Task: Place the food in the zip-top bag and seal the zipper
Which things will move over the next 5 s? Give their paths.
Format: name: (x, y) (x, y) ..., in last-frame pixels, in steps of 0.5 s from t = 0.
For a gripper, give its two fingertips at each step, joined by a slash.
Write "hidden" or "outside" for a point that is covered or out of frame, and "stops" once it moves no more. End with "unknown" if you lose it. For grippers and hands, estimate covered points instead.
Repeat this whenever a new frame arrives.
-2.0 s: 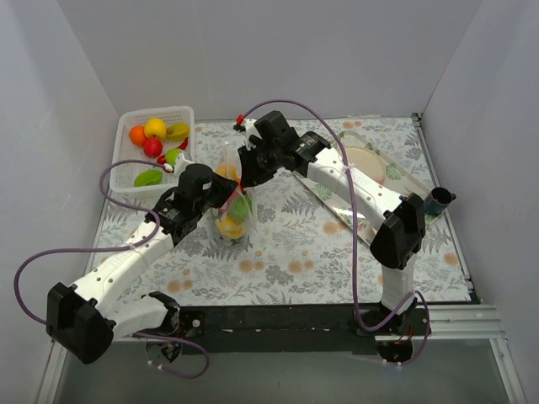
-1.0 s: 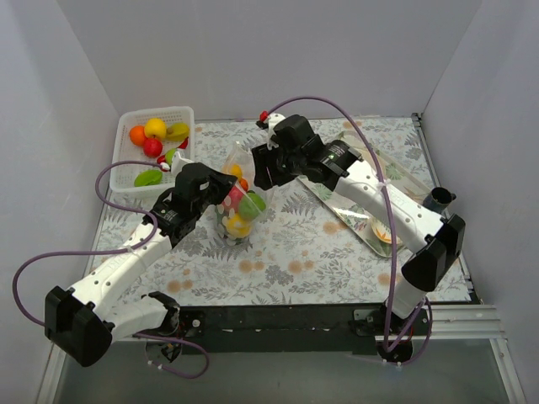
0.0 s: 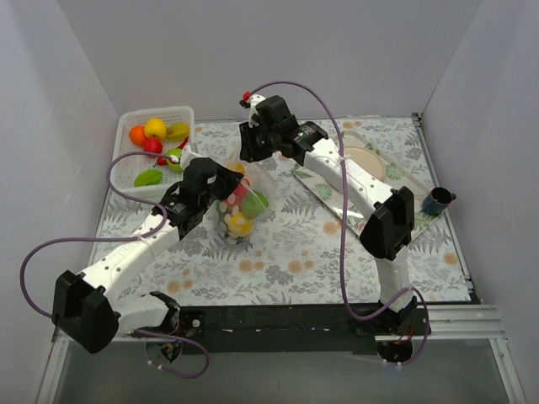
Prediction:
clear polka-dot zip-top bag with toy food: (243, 200) (248, 199) (250, 198) (241, 194) (239, 195) (238, 202) (239, 210) stops
robot's left gripper: (240, 175)/(241, 174) (246, 170)/(247, 169) (232, 159)/(247, 147) (211, 142)/(216, 139) (216, 157)/(216, 153) (210, 150)/(210, 151) (213, 152)/(213, 153) (211, 151)/(211, 156) (221, 159)/(221, 164) (222, 163)/(221, 168) (227, 169)/(227, 170)
robot's right gripper: (241, 156)/(246, 154) (244, 153)/(246, 152) (245, 158)/(245, 158) (236, 154)/(236, 154) (233, 158)/(233, 158) (230, 168)/(230, 168) (228, 172)/(228, 172) (227, 174)/(227, 174) (226, 176)/(226, 176) stops

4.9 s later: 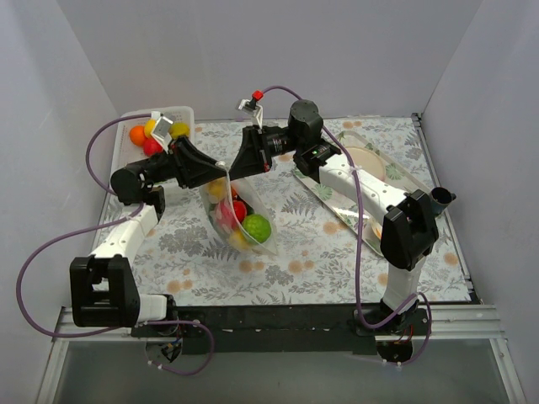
robot's left gripper: (227, 167)/(227, 171) (227, 169)/(227, 170) (229, 178)/(229, 179) (229, 183)/(229, 183) stops
robot's right gripper: (225, 177)/(225, 177) (225, 176)/(225, 176) (228, 184)/(228, 183) (235, 184)/(238, 180) (232, 167)/(235, 160) (216, 179)/(219, 170) (217, 179)/(219, 172) (224, 179)/(226, 173) (224, 180)/(225, 174) (223, 181)/(225, 175) (223, 179)/(223, 179)

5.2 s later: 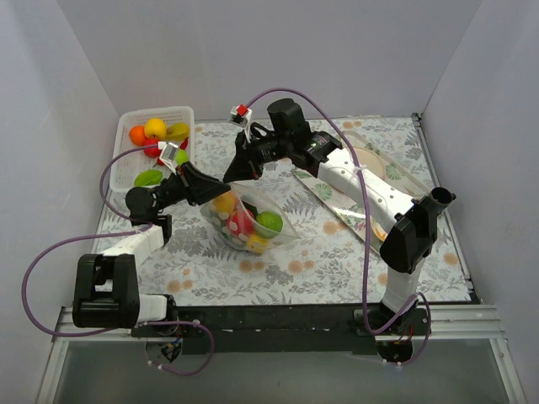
clear polka-dot zip-top bag with toy food: (245, 217) (245, 217) (246, 217) (248, 217) (247, 215) (245, 210) (243, 207) (242, 205) (242, 206) (242, 204) (240, 196)
robot's left gripper: (231, 184)/(231, 186) (231, 184)/(231, 186) (230, 184)/(230, 185) (230, 183)/(230, 184) (229, 177)/(229, 178) (224, 168)/(224, 168) (218, 163)/(219, 163) (215, 162)/(216, 161) (216, 163)/(217, 162) (217, 164)/(217, 163) (209, 152)/(215, 148)
robot's right gripper: (223, 178)/(223, 178) (223, 177)/(223, 177) (228, 174)/(228, 174) (229, 174)/(229, 174) (232, 173)/(232, 173) (243, 184)/(243, 184) (261, 202)/(261, 202) (275, 217)/(275, 217) (282, 222)/(282, 222) (282, 222)/(282, 222) (282, 201)/(282, 201)

